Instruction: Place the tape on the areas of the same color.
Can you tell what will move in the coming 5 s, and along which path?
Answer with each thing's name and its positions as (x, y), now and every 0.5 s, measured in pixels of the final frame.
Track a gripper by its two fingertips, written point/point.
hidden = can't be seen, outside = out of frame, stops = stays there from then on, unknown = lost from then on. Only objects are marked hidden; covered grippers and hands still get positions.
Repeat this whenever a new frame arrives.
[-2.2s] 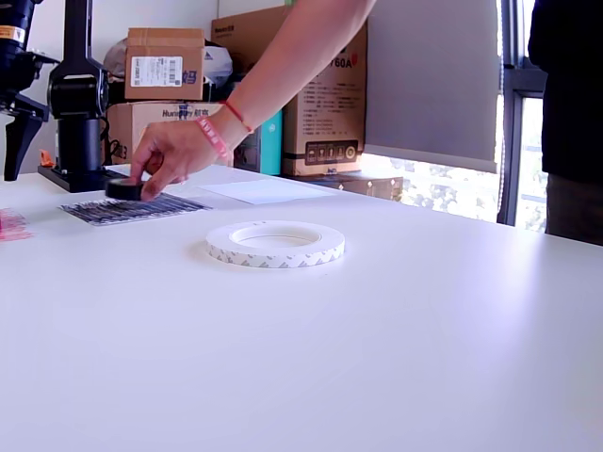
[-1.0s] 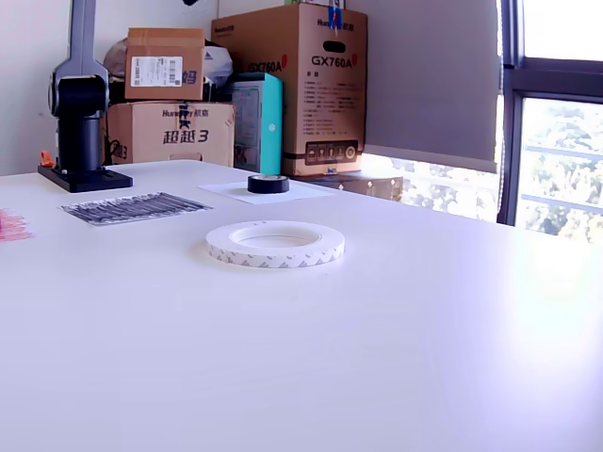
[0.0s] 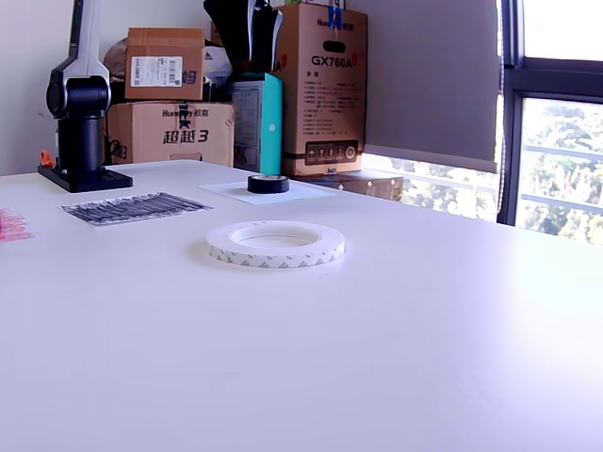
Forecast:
black tape roll: (269, 184) (269, 184) (269, 184) (269, 184) (269, 184) (269, 184) (269, 184) (269, 184) (269, 184) (269, 184) (281, 163)
black robot gripper: (239, 61)/(263, 72) (236, 76)/(257, 82) (248, 100)/(261, 101) (259, 114)/(265, 112) (260, 127)/(263, 125) (256, 152)/(258, 149) (263, 164)/(265, 162) (266, 181)/(269, 178) (266, 187)/(268, 183) (267, 188)/(270, 185) (281, 165)/(283, 162)

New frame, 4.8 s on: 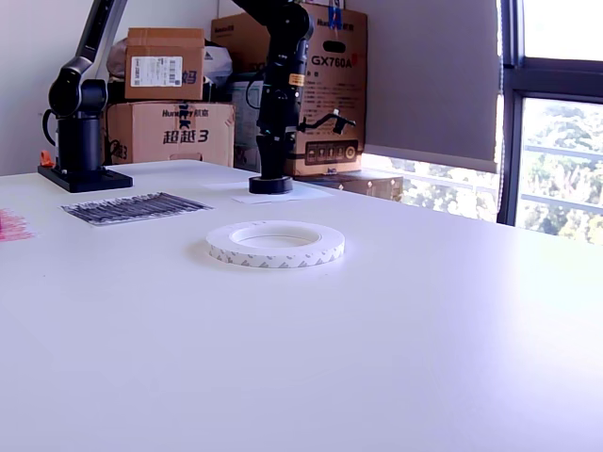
black tape roll: (270, 185) (265, 108) (205, 95) (122, 137) (128, 163) (133, 190) (136, 200) stops
black robot gripper: (271, 187)/(273, 185) (263, 108)/(268, 105) (204, 95)/(213, 93) (125, 137)/(137, 135) (130, 163)/(143, 160) (136, 189)/(148, 185) (161, 150)/(176, 151) (200, 68)/(217, 78) (233, 27)/(254, 42) (243, 137)/(266, 143) (247, 186)/(269, 182)

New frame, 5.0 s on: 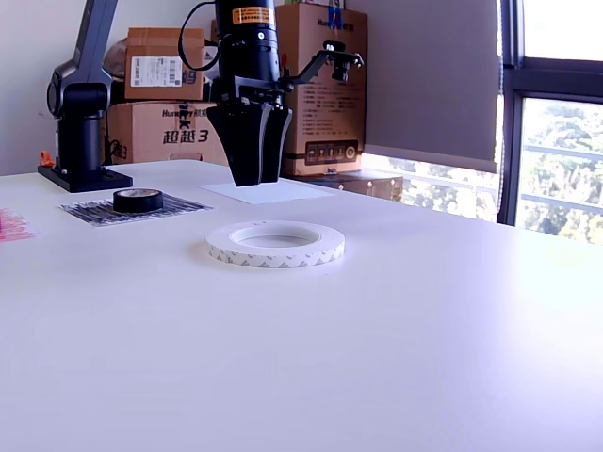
white tape roll: (275, 244) (275, 244) (275, 244) (272, 244) (241, 244) (261, 181) (300, 101) (282, 132) (273, 166) (256, 177) (256, 177)
black robot gripper: (247, 186)/(269, 182) (281, 185)/(294, 181) (268, 226)/(282, 216) (249, 240)/(269, 227) (250, 238)/(266, 231) (274, 183)/(288, 177) (303, 109)/(309, 103) (277, 134)/(281, 131) (268, 167)/(270, 164) (253, 178)/(255, 174) (253, 178)/(255, 174)

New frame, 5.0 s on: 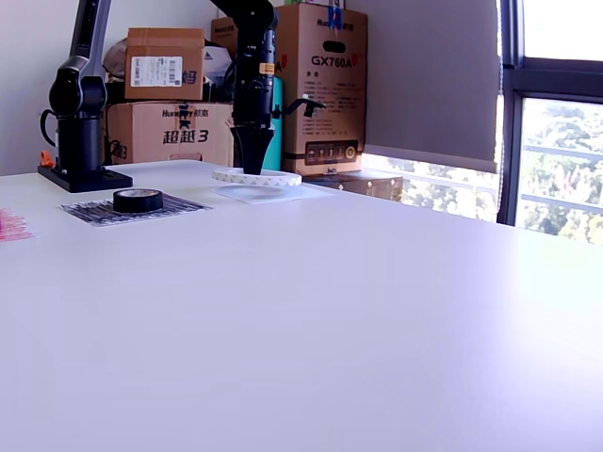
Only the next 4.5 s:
white tape roll: (256, 177) (257, 186) stops
black robot gripper: (253, 178)/(255, 174) (269, 158)/(266, 155) outside outside outside outside (98, 70)/(112, 79) (114, 79)/(128, 90) (121, 83)/(134, 93) (121, 83)/(134, 93)

